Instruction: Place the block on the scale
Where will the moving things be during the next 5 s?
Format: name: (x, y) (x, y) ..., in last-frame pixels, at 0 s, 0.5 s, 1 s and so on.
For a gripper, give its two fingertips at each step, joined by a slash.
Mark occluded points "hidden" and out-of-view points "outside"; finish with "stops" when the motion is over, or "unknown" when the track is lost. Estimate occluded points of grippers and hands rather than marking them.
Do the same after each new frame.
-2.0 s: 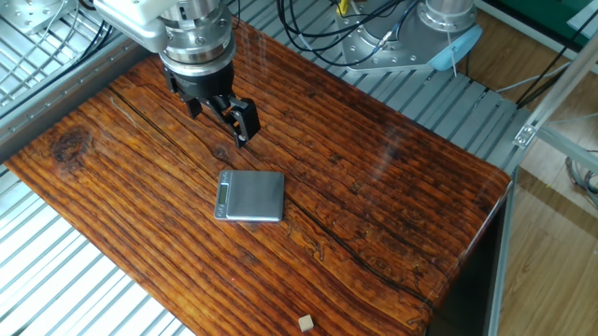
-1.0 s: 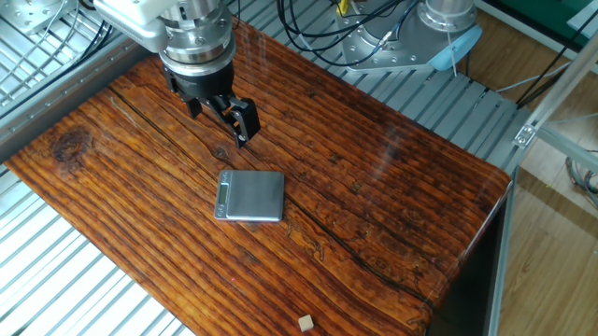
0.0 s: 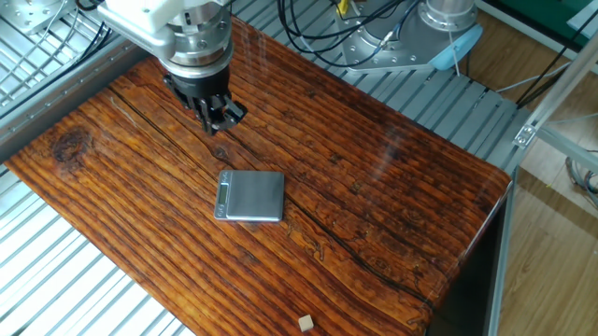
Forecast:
gripper: (212, 126)/(211, 126) (210, 128)/(210, 127) (216, 140)/(216, 139) (231, 159)/(231, 159) (235, 161)/(235, 160) (238, 160)/(237, 160) (242, 164)/(237, 161) (264, 222)/(253, 216) (303, 284)/(273, 265) (315, 304)/(289, 282) (312, 322)/(290, 297)

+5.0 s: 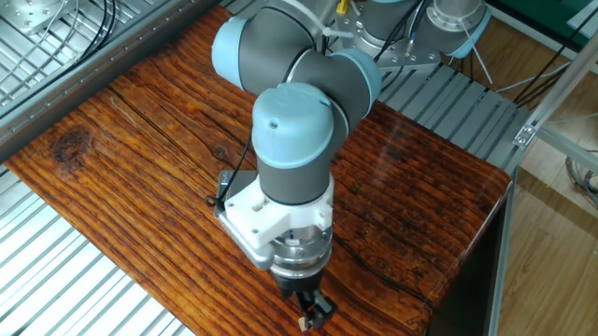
small wooden block: (306, 323) (306, 323) (306, 323) (306, 323) (305, 323) (305, 323) (304, 322) (302, 319) (302, 316) (298, 300) (288, 262)
gripper: (312, 321)/(290, 297) (306, 329)/(287, 304) (307, 332)/(290, 308) (314, 327)/(297, 304) (319, 332)/(304, 310) (317, 332)/(303, 311) (314, 328)/(301, 309) (312, 325)/(302, 309) (309, 318)/(306, 312) (308, 307)/(307, 307) (297, 273)/(297, 272)

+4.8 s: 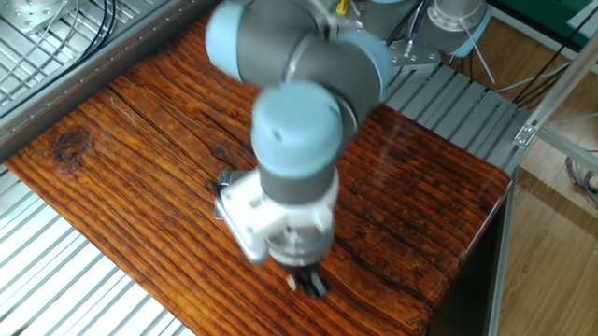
small wooden block: (292, 282) (281, 233) (268, 196) (259, 182) (255, 187) stops
gripper: (300, 280)/(300, 280) (286, 227)/(285, 226) (267, 185)/(267, 185) (260, 177)/(260, 177) (257, 186)/(256, 186) (252, 190)/(251, 190) (255, 189)/(251, 189) (256, 186)/(251, 187) (257, 185)/(250, 185) stops

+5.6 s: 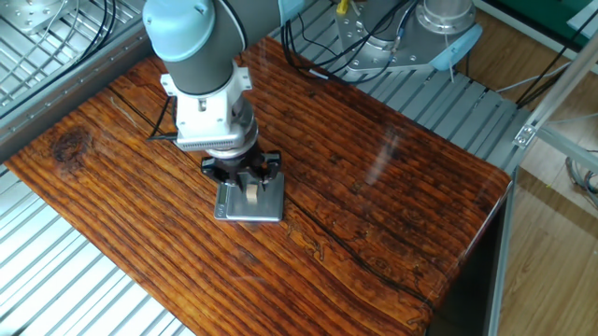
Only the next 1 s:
gripper: (265, 186)/(241, 188) (264, 180)/(243, 181) (250, 174)/(249, 174)

